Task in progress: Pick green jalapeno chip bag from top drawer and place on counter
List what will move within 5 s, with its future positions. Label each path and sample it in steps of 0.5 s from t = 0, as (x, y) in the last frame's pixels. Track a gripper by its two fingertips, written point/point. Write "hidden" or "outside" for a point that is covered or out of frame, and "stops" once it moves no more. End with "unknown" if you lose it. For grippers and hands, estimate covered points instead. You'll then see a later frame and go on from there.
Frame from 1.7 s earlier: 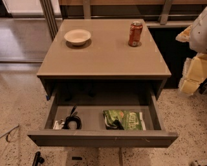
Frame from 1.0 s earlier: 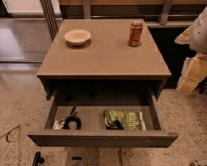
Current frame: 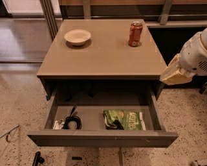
robot gripper: (160, 77)/(161, 80) (152, 85)/(153, 88) (144, 93)/(145, 95) (136, 99)/(136, 101) (127, 101)/(127, 104) (120, 102)/(120, 105) (120, 104)/(120, 107) (120, 107)/(120, 110) (120, 108)/(120, 114) (120, 103)/(118, 121) (118, 102)/(116, 123)

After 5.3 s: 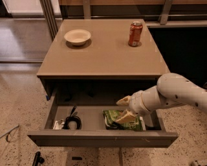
green jalapeno chip bag: (124, 120) (124, 121) (123, 121) (123, 119) (122, 113) (122, 108) (122, 106) (122, 96) (123, 87) (121, 78) (119, 70)
robot gripper: (117, 103)/(115, 122) (116, 107)/(114, 121) (114, 110)/(113, 120) (113, 110)/(112, 118) (113, 103)/(111, 110) (112, 96)/(111, 103) (112, 94)/(110, 101) (112, 83)/(110, 91) (113, 73)/(111, 80) (111, 65)/(109, 72) (110, 57)/(108, 64)

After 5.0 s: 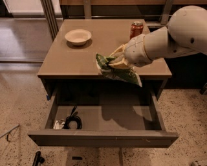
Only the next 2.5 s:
green jalapeno chip bag: (119, 70) (119, 65) (118, 60) (118, 57) stops
robot gripper: (110, 57)/(108, 64) (110, 51)/(109, 59) (111, 46)/(110, 53) (112, 43)/(110, 50) (111, 46)/(109, 52) (110, 46)/(108, 52)

